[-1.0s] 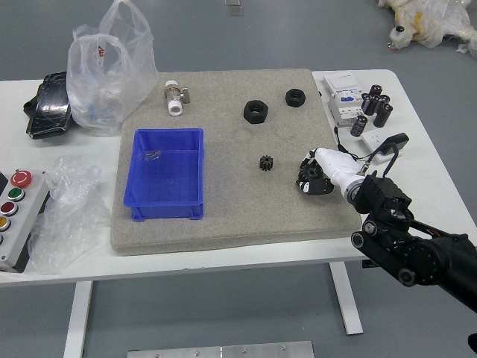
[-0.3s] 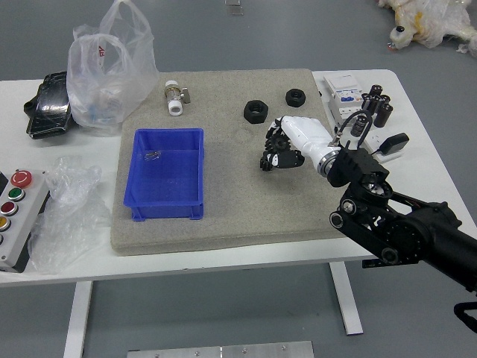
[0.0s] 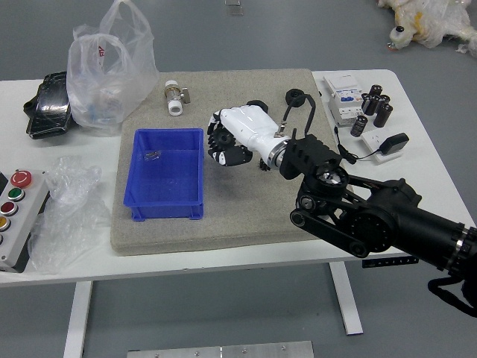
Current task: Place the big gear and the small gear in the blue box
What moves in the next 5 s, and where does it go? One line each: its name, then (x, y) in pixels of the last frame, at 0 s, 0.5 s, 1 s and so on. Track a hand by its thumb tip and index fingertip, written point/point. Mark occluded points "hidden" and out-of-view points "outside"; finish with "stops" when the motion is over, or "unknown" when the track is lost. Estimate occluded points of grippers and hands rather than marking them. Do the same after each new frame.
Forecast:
big black gear: (222, 138) (175, 164) (192, 176) stops
small black gear: (266, 163) hidden hidden hidden (266, 163) (266, 163) (268, 166) (246, 149) (184, 158) hidden (204, 193)
blue plastic box: (165, 174) (165, 174) (178, 172) stops
white five-fingered robot hand: (215, 154)/(210, 136) (172, 181)/(161, 157) (174, 193)/(154, 155) (196, 172)/(183, 135) (244, 149)/(244, 121) (254, 169)/(253, 145) (264, 172)/(263, 162) (242, 158)/(239, 146) (181, 169)/(175, 154) (172, 181)/(163, 169) (189, 157)/(178, 136)

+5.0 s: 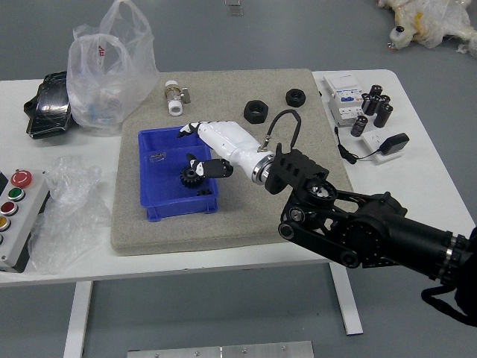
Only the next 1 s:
white five-fingered robot hand: (189, 157)/(178, 136) (274, 106)/(270, 86) (361, 83)/(362, 65)

